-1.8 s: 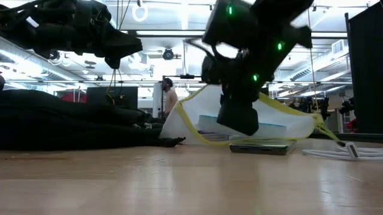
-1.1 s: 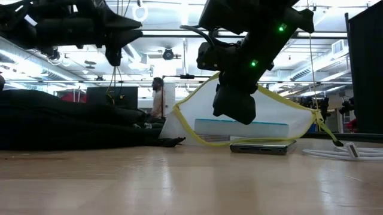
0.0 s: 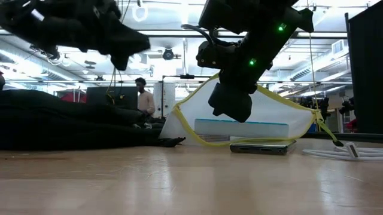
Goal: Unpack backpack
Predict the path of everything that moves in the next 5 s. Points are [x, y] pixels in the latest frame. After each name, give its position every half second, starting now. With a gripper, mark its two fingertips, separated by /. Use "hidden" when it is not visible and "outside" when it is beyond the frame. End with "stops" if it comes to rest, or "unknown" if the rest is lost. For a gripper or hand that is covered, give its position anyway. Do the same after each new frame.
white mesh pouch with yellow trim: [235, 113] [235, 113] [233, 113] [232, 113] [230, 113] [235, 114] [237, 107] [237, 109] [227, 110] [217, 111] [211, 106]
white and blue box: [241, 129] [241, 129] [240, 129] [238, 129] [238, 128] [254, 130] [264, 128] [263, 128] [251, 127] [238, 127] [235, 124]
dark smartphone: [263, 147] [263, 147] [263, 147] [263, 147] [263, 147] [263, 147] [263, 147] [263, 147] [256, 146] [248, 145] [244, 144]
red and white playing card box: [213, 137] [213, 137] [211, 137] [209, 137] [208, 137] [200, 137] [195, 133] [194, 134] [190, 134] [185, 134] [183, 134]
left gripper: [150, 47]/[148, 38] [160, 66]/[161, 60] [167, 84]/[172, 79] [174, 102]/[183, 98] [176, 112]/[187, 109] [202, 94]/[205, 90] [211, 72]/[215, 67] [212, 74]/[216, 69] [211, 75]/[215, 70] stops
right gripper: [214, 113]/[220, 105] [214, 113]/[220, 105] [215, 115]/[221, 106] [216, 116]/[222, 107] [216, 118]/[222, 108] [233, 130]/[238, 121] [235, 113]/[238, 103] [244, 131]/[239, 109] [232, 132]/[232, 114] [220, 132]/[225, 119] [223, 124]/[229, 111]

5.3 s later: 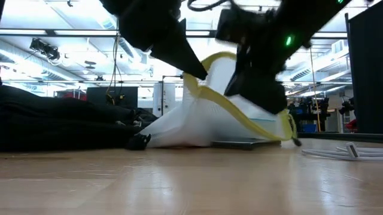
white mesh pouch with yellow trim: [215, 109] [215, 108] [208, 110] [200, 112] [195, 112] [196, 110] [196, 109] [195, 109] [194, 108] [194, 109] [191, 111]
white and blue box: [241, 126] [242, 127] [231, 127] [221, 127] [213, 125] [218, 119] [229, 112] [265, 105] [304, 84] [342, 81] [352, 121]
dark smartphone: [245, 144] [248, 144] [251, 144] [254, 144] [257, 143] [261, 144] [266, 144] [274, 145] [279, 145] [279, 145] [272, 146]
red and white playing card box: [181, 136] [180, 136] [174, 137] [169, 138] [164, 138] [162, 138] [160, 137] stops
left gripper: [204, 80]/[207, 75] [203, 73]/[207, 67] [204, 71]/[207, 66] [205, 70]/[208, 64] [204, 70]/[207, 64] [196, 74]/[200, 69] [187, 78]/[192, 73] [176, 80]/[180, 76] [163, 84]/[168, 81] [151, 94]/[156, 91] [142, 99]/[147, 95]
right gripper: [225, 96]/[231, 92] [233, 113]/[233, 100] [219, 121]/[224, 108] [205, 129]/[214, 115] [196, 133]/[207, 119] [203, 124]/[210, 108] [216, 115]/[218, 97] [249, 105]/[249, 82] [286, 82]/[287, 58] [328, 78]/[330, 59] [348, 117]/[349, 102]

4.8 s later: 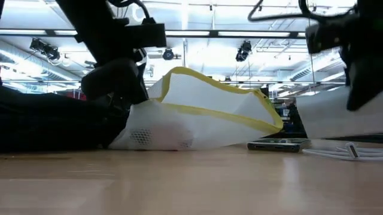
white mesh pouch with yellow trim: [191, 112] [189, 109] [195, 105] [190, 110] [185, 115] [171, 119] [164, 121] [173, 119] [179, 118] [180, 117] [180, 115]
white and blue box: [356, 112] [347, 135] [346, 137] [346, 137] [346, 137] [346, 137] [347, 137] [350, 137] stops
dark smartphone: [279, 145] [261, 146] [261, 146] [261, 146] [261, 146] [261, 146] [266, 146] [279, 147] [287, 147] stops
coiled white cable: [349, 153] [349, 153] [349, 153] [349, 153] [349, 153] [349, 153] [352, 153] [360, 153] [364, 153] stops
red and white playing card box: [160, 135] [156, 137] [156, 137] [160, 137] [164, 137] [164, 138] [164, 138] [168, 138] [171, 138] [172, 138] [178, 139]
left gripper: [144, 103]/[148, 100] [139, 93]/[145, 89] [160, 79]/[164, 74] [163, 81]/[166, 75] [165, 82]/[169, 76] [164, 83]/[168, 77] [162, 86]/[165, 80] [159, 90]/[162, 84] [157, 92]/[161, 86] [158, 91]/[162, 84] [167, 84]/[170, 77]
right gripper: [350, 110]/[353, 94] [344, 127]/[344, 115] [269, 89]/[267, 81] [237, 103]/[240, 99] [206, 116]/[212, 117] [179, 123]/[188, 126] [177, 128]/[187, 131] [212, 132]/[220, 134] [224, 128]/[232, 130] [200, 112]/[215, 118] [197, 115]/[207, 120]

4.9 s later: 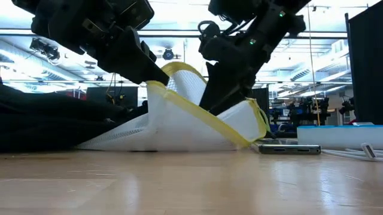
red and white playing card box: [177, 139] [183, 140] [193, 141] [197, 141] [199, 142] [202, 142] [205, 142] stops
left gripper: [166, 85]/[169, 78] [170, 81]/[173, 73] [173, 77]/[176, 70] [174, 76]/[177, 68] [174, 75]/[178, 67] [173, 76]/[177, 69] stops
right gripper: [195, 115]/[205, 119] [203, 116]/[214, 120] [185, 102]/[207, 116] [194, 105]/[220, 120] [202, 110]/[230, 127] [186, 122]/[220, 133] [193, 129]/[226, 135] [208, 137]/[234, 137] [206, 138]/[233, 137] [194, 123]/[219, 125] [198, 129]/[222, 130]

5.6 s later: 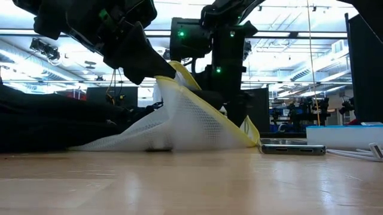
red and white playing card box: [206, 141] [206, 140] [206, 140] [208, 139] [214, 131] [245, 121] [290, 114] [335, 107] [372, 135] [371, 142] [371, 142]
left gripper: [173, 79]/[176, 71] [172, 79]/[175, 72] [172, 79]/[175, 72] [172, 80]/[175, 72] [172, 80]/[175, 73] [171, 82]/[174, 75] [169, 84]/[172, 78] [167, 86]/[170, 81] [166, 87]/[169, 82] [161, 87]/[164, 81] [150, 85]/[155, 78]
right gripper: [206, 142]/[230, 140] [202, 136]/[232, 133] [211, 144]/[241, 142] [212, 142]/[236, 141] [213, 133]/[232, 131] [243, 123]/[260, 120] [295, 116]/[309, 112] [347, 109]/[358, 104] [379, 133]/[382, 127] [290, 101]/[297, 99] [215, 126]/[222, 127]

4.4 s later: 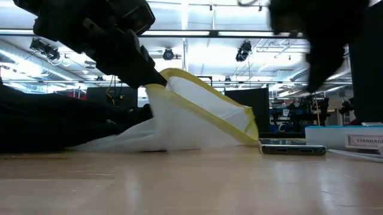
white mesh pouch with yellow trim: [172, 118] [171, 118] [171, 113] [172, 110] [152, 113] [136, 118] [131, 120] stops
white packet with green circular print: hidden hidden hidden hidden hidden hidden hidden [215, 135] [246, 119] [251, 137] [251, 140]
left gripper: [164, 87]/[167, 82] [149, 85]/[154, 78] [154, 85]/[157, 78] [161, 78]/[165, 70] [148, 75]/[152, 67] [146, 76]/[150, 68] [140, 83]/[144, 76] [133, 91]/[137, 86] [134, 92]/[138, 87] stops
right gripper: [308, 93]/[315, 90] [217, 131]/[224, 133] [208, 106]/[212, 105] [189, 84]/[197, 91] [199, 120]/[206, 123] [173, 135]/[182, 139] [195, 135]/[203, 137] [232, 133]/[237, 133] [263, 81]/[267, 80] [273, 33]/[277, 36] [235, 103]/[242, 105]

